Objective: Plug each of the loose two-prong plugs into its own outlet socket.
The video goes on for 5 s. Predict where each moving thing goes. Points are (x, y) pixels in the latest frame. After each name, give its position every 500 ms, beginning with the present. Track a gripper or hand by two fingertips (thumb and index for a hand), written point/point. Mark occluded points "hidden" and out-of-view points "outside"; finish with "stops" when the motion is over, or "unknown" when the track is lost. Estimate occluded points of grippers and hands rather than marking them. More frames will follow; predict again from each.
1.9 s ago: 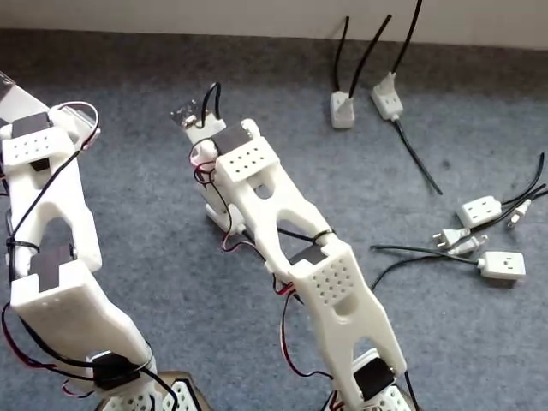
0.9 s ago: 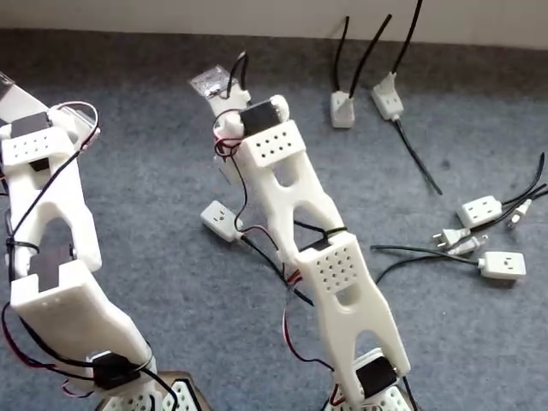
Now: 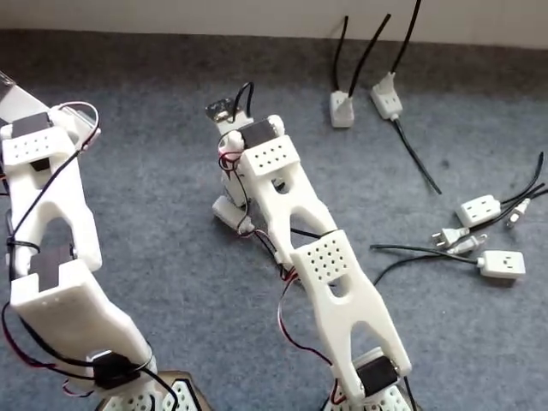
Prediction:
white outlet socket: (232, 215) (232, 214) (227, 217) (228, 216) (220, 223) (235, 212) (249, 201) stops
left gripper: (62, 174)/(84, 156) (62, 174)/(84, 156) (62, 174)/(84, 156) (62, 174)/(84, 156) (62, 174)/(84, 156) (62, 174)/(84, 156) (84, 177)/(105, 160) (120, 181)/(141, 167) (142, 184)/(163, 171) stops
right gripper: (239, 208)/(256, 199) (258, 167)/(276, 160) (235, 208)/(253, 198) (235, 219)/(253, 209) (224, 227)/(241, 215) (234, 218)/(251, 206) (310, 201)/(328, 195) (412, 194)/(434, 196) (472, 197)/(496, 204) (469, 213)/(494, 223) (466, 229)/(492, 241)

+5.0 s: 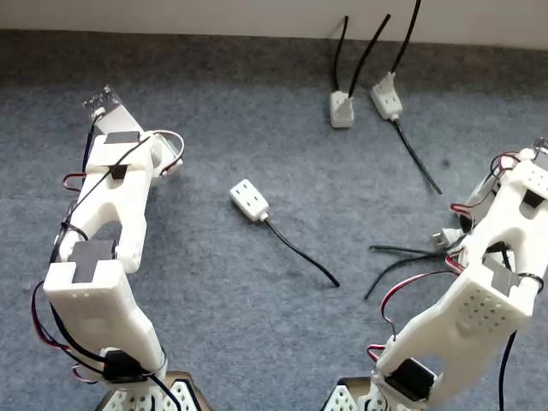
white two-prong plug: hidden hidden hidden hidden (360, 158) (251, 182) (217, 189) stops
left gripper: (142, 184)/(163, 171) (142, 184)/(163, 171) (142, 184)/(163, 171) (142, 184)/(163, 171) (135, 185)/(156, 171) (72, 186)/(93, 171) (19, 205)/(32, 184) (64, 198)/(83, 179) (156, 184)/(185, 170) (191, 188)/(220, 174) (197, 189)/(224, 177)
right gripper: (466, 229)/(492, 241) (453, 234)/(475, 247) (455, 240)/(471, 252) (456, 228)/(469, 240) (371, 173)/(388, 177) (243, 181)/(258, 181) (208, 190)/(224, 190) (216, 173)/(236, 171) (294, 147)/(319, 144) (362, 148)/(387, 147) (362, 157)/(386, 155)

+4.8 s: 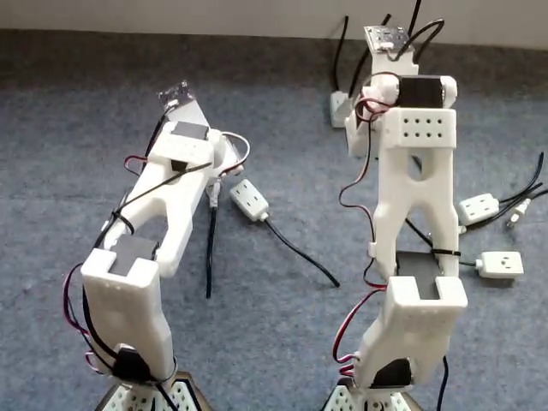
white two-prong plug: (213, 189) (213, 189) (212, 189) (212, 189) (217, 190) (221, 190) (217, 193) (212, 196) (211, 196) (218, 158) (221, 133)
left gripper: (198, 190)/(226, 176) (197, 188)/(220, 178) (192, 190)/(223, 180) (195, 183)/(227, 176) (196, 189)/(227, 182) (196, 195)/(228, 189) (200, 198)/(224, 193) (203, 201)/(221, 197) (204, 202)/(218, 199) (211, 157)/(225, 157) (213, 128)/(228, 130)
right gripper: (363, 156)/(387, 154) (361, 159)/(385, 158) (361, 159)/(385, 158) (356, 169)/(380, 166) stops

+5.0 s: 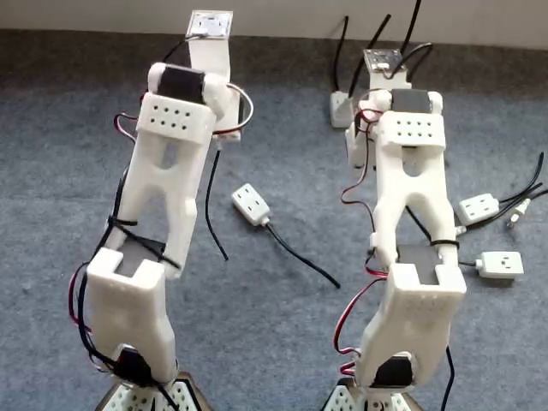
white two-prong plug: (221, 133) (206, 108) (228, 129) (263, 140) hidden hidden hidden (296, 169) (298, 170) (297, 167) (297, 165)
left gripper: (213, 128)/(228, 130) (197, 118)/(218, 119) (218, 133)/(243, 129) (263, 146)/(285, 146) (277, 151)/(296, 156) (278, 152)/(297, 157) (284, 157)/(302, 161) (290, 161)/(306, 165) (295, 161)/(309, 166) stops
right gripper: (360, 167)/(384, 164) (360, 167)/(384, 164) (361, 153)/(385, 152) (332, 150)/(360, 145) (289, 160)/(315, 150) (270, 164)/(294, 153) (287, 163)/(309, 155) (303, 162)/(322, 157) (313, 160)/(332, 156) (313, 157)/(333, 152) (319, 156)/(338, 152)

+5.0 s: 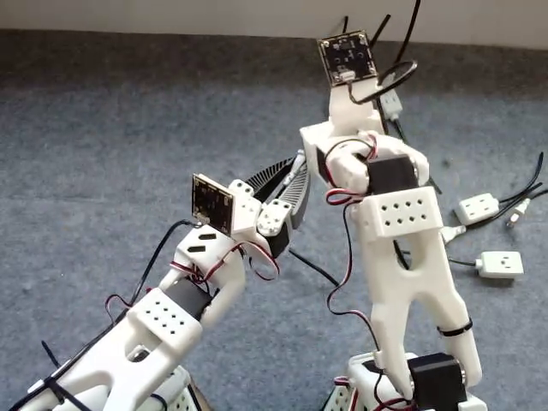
white two-prong plug: (297, 165) (268, 159) hidden hidden hidden (239, 190) stops
left gripper: (294, 158)/(307, 163) (263, 152)/(278, 154) (230, 152)/(243, 158) (226, 165)/(238, 173) (229, 184)/(241, 192) (232, 186)/(244, 194) (235, 186)/(247, 195) (234, 186)/(246, 194) (235, 189)/(247, 198) (234, 188)/(248, 198) (229, 156)/(252, 167)
right gripper: (319, 156)/(338, 152) (406, 152)/(427, 153) (400, 219)/(420, 223) (384, 252)/(404, 255) stops

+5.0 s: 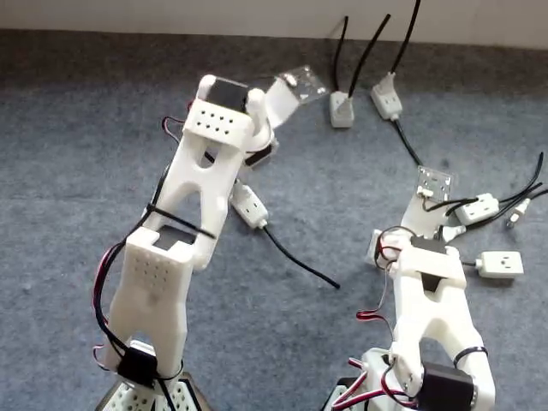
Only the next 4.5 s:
white outlet socket: (249, 208) (249, 208) (249, 208) (249, 208) (249, 206) (259, 184) (330, 142) hidden hidden hidden
white two-prong plug: (241, 193) (241, 193) (241, 193) (241, 193) hidden hidden hidden hidden hidden (374, 84)
left gripper: (229, 156)/(252, 167) (214, 81)/(250, 96) (137, 113)/(178, 113) (127, 170)/(158, 170) (139, 205)/(170, 205) (139, 209)/(166, 207) (154, 220)/(178, 217) (159, 220)/(184, 217) stops
right gripper: (384, 256)/(403, 259) (362, 253)/(385, 253) (299, 223)/(324, 211) (245, 216)/(269, 199) (241, 216)/(264, 201) (251, 193)/(273, 181) (320, 148)/(344, 144) (367, 110)/(391, 109) (372, 102)/(397, 102) (372, 99)/(398, 100)
human hand: outside outside outside outside outside outside outside (431, 408)/(479, 406) (417, 407)/(462, 403) outside

